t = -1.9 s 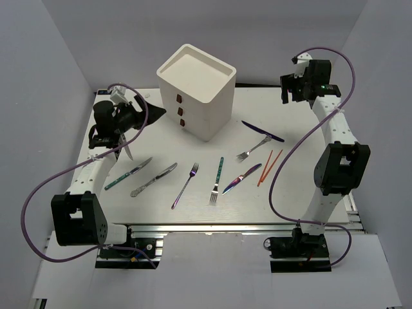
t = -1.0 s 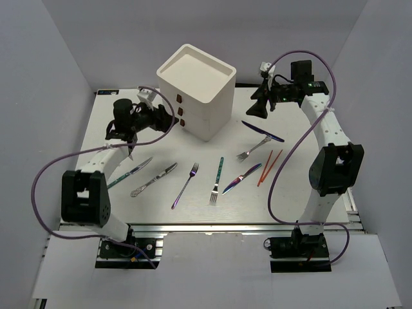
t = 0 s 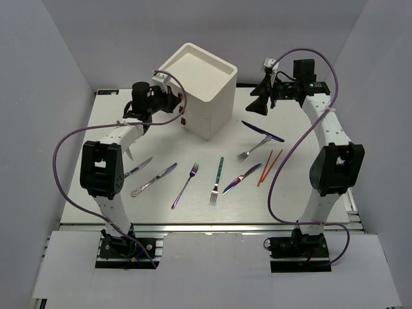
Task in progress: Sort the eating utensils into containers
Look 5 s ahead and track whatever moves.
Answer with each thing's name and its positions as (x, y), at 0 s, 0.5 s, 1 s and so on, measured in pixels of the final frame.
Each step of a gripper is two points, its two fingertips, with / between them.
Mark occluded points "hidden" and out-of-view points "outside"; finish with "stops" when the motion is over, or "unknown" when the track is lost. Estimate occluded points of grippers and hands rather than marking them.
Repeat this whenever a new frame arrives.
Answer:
cream drawer with brown tab: (193, 89) (184, 102) (176, 112) stops
green-handled fork: (218, 181) (218, 181) (218, 181) (218, 181) (218, 181) (216, 180) (211, 161) (194, 124) (178, 99) (177, 111) (176, 116)
robot's left gripper: (180, 99)/(180, 99) (168, 118)/(168, 118) (156, 121)/(169, 124) (143, 122)/(163, 124) (144, 131)/(163, 131) (149, 141)/(167, 141) (153, 151)/(170, 149) (155, 152)/(171, 149) (158, 161)/(172, 158) (162, 170)/(174, 166) (173, 184)/(184, 182)
robot's right gripper: (246, 108)/(250, 94) (242, 121)/(244, 106) (227, 158)/(217, 141) (226, 181)/(216, 172) (219, 182)/(210, 176) (216, 179)/(215, 178) (213, 167)/(211, 166) (189, 126)/(188, 124) (173, 94)/(174, 92) (173, 101)/(176, 95) (178, 101)/(184, 86)

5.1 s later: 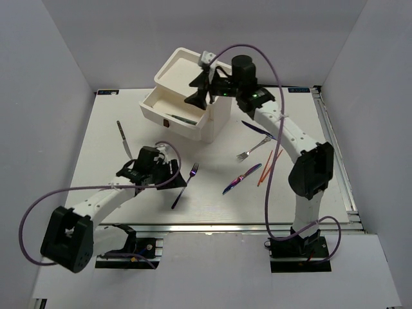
purple fork: (185, 186) (185, 186) (183, 185) (183, 188) (183, 171) (184, 134) (180, 95) (178, 102) (180, 114) stops
robot's left gripper: (176, 186)/(186, 185) (184, 177)/(193, 178) (187, 176)/(190, 177) (185, 179)/(185, 179) (190, 172)/(190, 172) (186, 119)/(186, 119) (174, 84)/(174, 84) (168, 92)/(168, 92) (165, 97)/(171, 88) (153, 101)/(165, 94) (133, 119)/(150, 113)
robot's right gripper: (184, 100)/(190, 85) (211, 99)/(217, 85) (218, 99)/(224, 86) (218, 98)/(225, 85) (220, 97)/(226, 85) (222, 97)/(229, 84) (229, 98)/(236, 86) (231, 99)/(239, 87) (231, 107)/(238, 94) (245, 135)/(243, 122) (258, 153)/(252, 141)

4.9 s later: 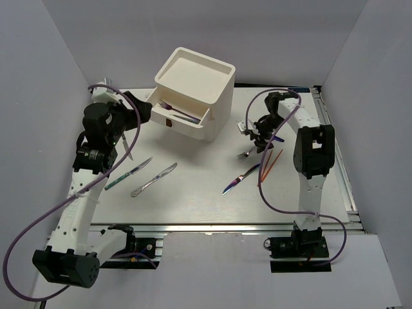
cream three-drawer cabinet: (195, 94) (195, 94) (195, 94) (195, 94) (195, 94) (195, 94) (195, 94) (195, 94) (195, 94) (198, 90) (200, 87)
cream drawer with brown tab: (178, 112) (178, 112) (178, 112) (178, 112) (178, 112) (178, 112) (178, 112) (178, 112) (178, 112) (182, 107) (184, 104)
green-handled fork: (178, 116) (178, 116) (178, 116) (178, 116) (178, 116) (178, 116) (178, 116) (178, 116) (178, 116) hidden (185, 106)
purple fork: (180, 112) (180, 112) (180, 112) (180, 112) (180, 112) (180, 112) (180, 112) (180, 112) (180, 112) hidden (186, 104)
ornate silver fork: (254, 149) (253, 148) (253, 147) (245, 132) (204, 108) (185, 101) (179, 108) (178, 113) (178, 113) hidden (185, 105)
robot's left gripper: (133, 110)/(150, 104) (133, 130)/(149, 123) (134, 136)/(149, 128) (136, 144)/(151, 135) (137, 145)/(151, 136) (138, 146)/(151, 137) (145, 143)/(152, 138) (147, 142)/(147, 142) stops
robot's right gripper: (257, 153)/(251, 140) (256, 152)/(251, 144) (252, 148)/(252, 148) (242, 136)/(242, 136) (205, 111)/(205, 111) (176, 93)/(176, 93) (173, 100)/(177, 92) (170, 122)/(170, 122) (170, 127)/(170, 127) (176, 115)/(176, 115) (174, 107)/(178, 99)

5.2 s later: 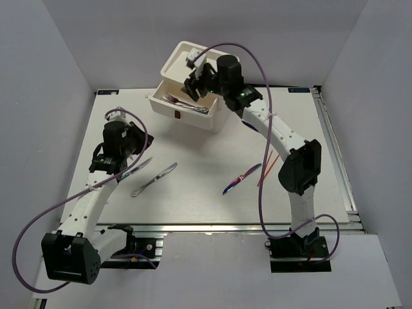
cream drawer with brown tab: (184, 104) (184, 104) (186, 101) (191, 95) (196, 89) stops
cream drawer with brown tab: hidden hidden hidden hidden (198, 102) (197, 102) (196, 103) (196, 103) (194, 106) (190, 111) (184, 119)
green-handled fork: (185, 106) (185, 106) (186, 104) (191, 99) hidden hidden hidden hidden hidden hidden hidden
purple fork: (186, 104) (186, 104) (188, 101) (191, 97) hidden hidden hidden hidden hidden hidden hidden
ornate silver fork: (185, 105) (185, 105) (187, 102) (191, 97) hidden hidden hidden hidden hidden hidden hidden
robot's left gripper: (150, 138)/(152, 137) (166, 133)/(169, 131) (173, 119)/(175, 118) (181, 107)/(183, 105) (186, 99)/(188, 97) (184, 100)/(189, 96) (178, 110)/(187, 108) (185, 111)/(193, 112) (191, 110)/(192, 110) (183, 120)/(183, 120) (174, 130)/(174, 130)
robot's right gripper: (182, 89)/(190, 76) (198, 92)/(205, 81) (198, 91)/(199, 88) (200, 90)/(201, 88) (199, 90)/(201, 88) (199, 91)/(201, 88) stops

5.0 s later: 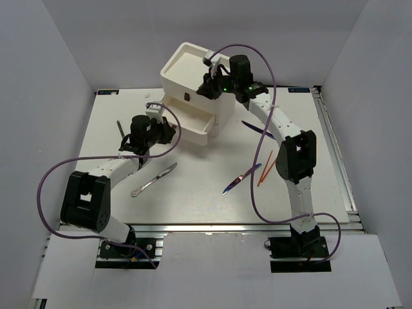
iridescent rainbow knife: (242, 178) (242, 178) (242, 178) (242, 178) (242, 178) (242, 178) (242, 179) (243, 179) (243, 178) (235, 171) (215, 152)
robot's left gripper: (173, 130)/(175, 130) (169, 124)/(180, 125) (159, 116)/(174, 117) (148, 123)/(164, 121) (144, 131)/(159, 127) (142, 135)/(157, 131) (141, 137)/(155, 132) stops
robot's right gripper: (196, 92)/(198, 90) (192, 99)/(198, 89) (198, 88)/(204, 71) (216, 120)/(213, 103) (242, 171)/(237, 162) (249, 174)/(243, 165) (249, 182)/(244, 175) (248, 181)/(245, 175) (247, 179)/(246, 177) (241, 173)/(240, 171) (221, 156)/(220, 154)

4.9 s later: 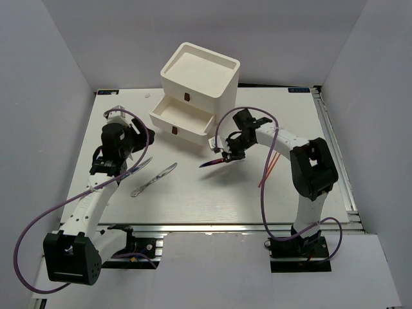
iridescent rainbow knife: (222, 160) (198, 128) (180, 112) (182, 120) stops
dark-handled steel knife: (125, 140) (125, 140) (125, 140) (125, 140) (125, 140) (125, 140) (126, 140) (128, 140) (130, 132) (160, 119) (184, 112)
robot's left gripper: (139, 137)/(153, 131) (137, 137)/(151, 131) (136, 137)/(150, 131) (131, 134)/(140, 129) (123, 137)/(133, 129) (114, 131)/(124, 124) (121, 133)/(126, 131) (123, 133)/(125, 132) (124, 123)/(125, 122) (151, 113)/(152, 112) (174, 104)/(175, 102)
robot's right gripper: (226, 161)/(225, 159) (200, 130)/(200, 128) (183, 116)/(184, 114) (183, 117)/(188, 106) (201, 102)/(205, 86) (223, 103)/(229, 90) (229, 101)/(235, 88) (231, 102)/(238, 89) (233, 107)/(241, 95) (239, 106)/(247, 95) (241, 108)/(251, 97)

